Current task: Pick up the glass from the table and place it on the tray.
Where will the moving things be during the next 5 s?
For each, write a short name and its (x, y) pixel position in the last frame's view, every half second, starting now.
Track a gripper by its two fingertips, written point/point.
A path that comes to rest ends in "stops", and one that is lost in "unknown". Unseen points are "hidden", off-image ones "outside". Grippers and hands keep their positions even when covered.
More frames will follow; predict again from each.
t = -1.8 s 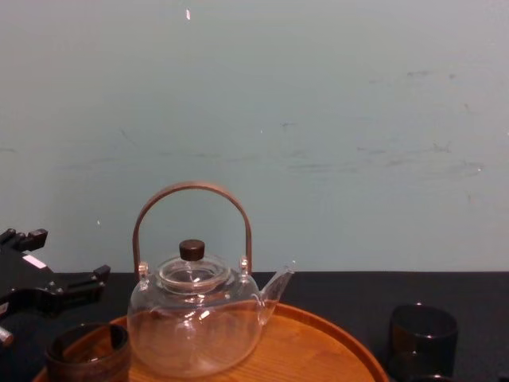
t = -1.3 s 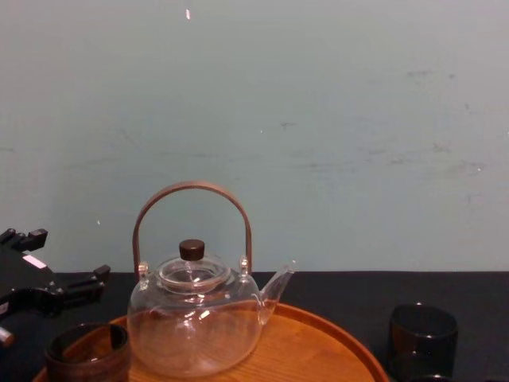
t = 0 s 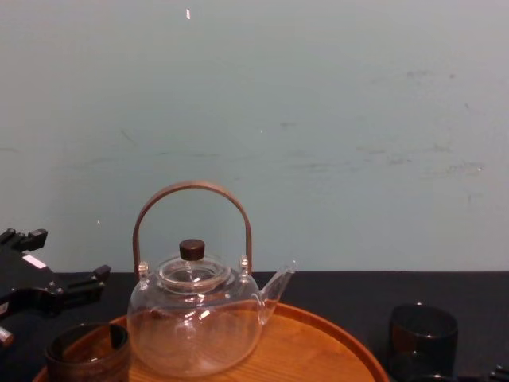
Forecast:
dark tinted glass: (431, 379) (431, 379) (430, 378) (430, 378) (421, 359) (412, 341) (373, 339) (320, 350) (289, 362) (281, 371) (282, 376)
right gripper: (422, 380)/(460, 380) (418, 380)/(457, 380) (415, 380)/(453, 380) (415, 380)/(453, 380) (403, 363)/(441, 343) (390, 345)/(429, 305) (349, 347)/(387, 294) (293, 370)/(334, 313) (265, 380)/(303, 336) (258, 380)/(294, 358) (259, 380)/(295, 371)

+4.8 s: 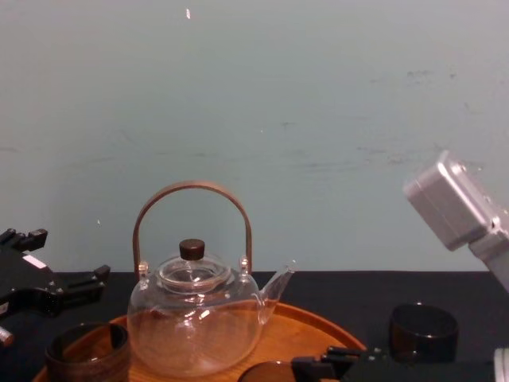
right gripper: (258, 380)/(294, 368) (260, 380)/(296, 372) (260, 380)/(298, 372) (277, 380)/(316, 370) (319, 380)/(357, 370) (361, 380)/(399, 369) (396, 376)/(434, 361) (427, 368)/(465, 346) (458, 360)/(496, 332) (459, 350)/(503, 322) (440, 343)/(487, 317)

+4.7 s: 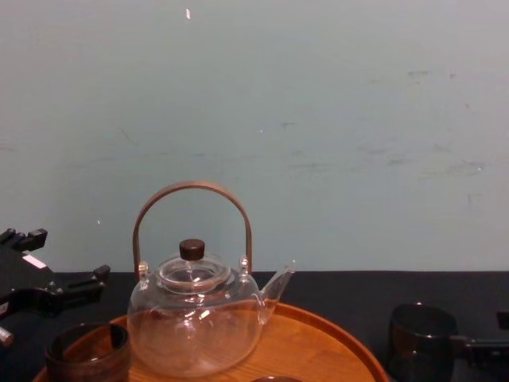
dark tinted glass: (422, 344) (422, 344) (422, 344) (421, 344) (420, 344) (420, 344) (420, 344) (421, 342) (422, 340) (422, 309) (403, 286)
right gripper: (452, 346)/(499, 320) (432, 341)/(479, 314) (411, 337)/(458, 310) (398, 335)/(445, 309) (393, 339)/(440, 313) (394, 341)/(441, 316) (395, 342)/(440, 317) (397, 339)/(441, 314) (399, 336)/(442, 312) (401, 306)/(444, 281) (380, 285)/(424, 255)

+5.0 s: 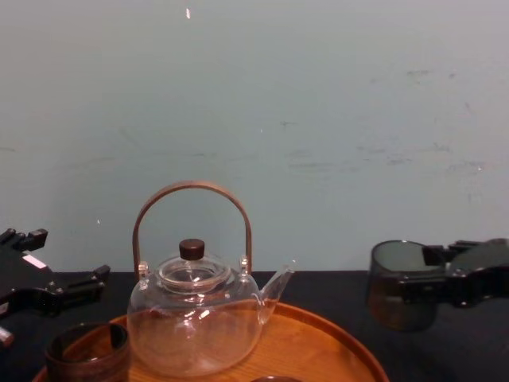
dark tinted glass: (403, 286) (357, 296) (330, 317) (324, 337) (324, 344) (325, 347) stops
right gripper: (380, 285)/(424, 255) (334, 294)/(377, 264) (309, 318)/(349, 284) (303, 340)/(342, 305) (303, 347)/(342, 312) (303, 351)/(343, 316) (302, 356)/(344, 319) (310, 352)/(352, 315) (317, 349)/(361, 310) (370, 343)/(412, 305) (424, 326)/(467, 293)

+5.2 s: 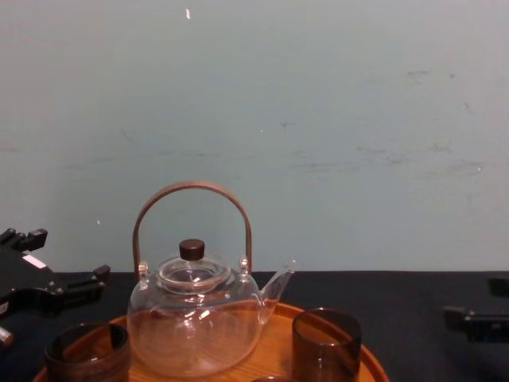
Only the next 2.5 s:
right gripper: (445, 317)/(490, 286) (473, 290)/(507, 267) (478, 283)/(507, 261) stops

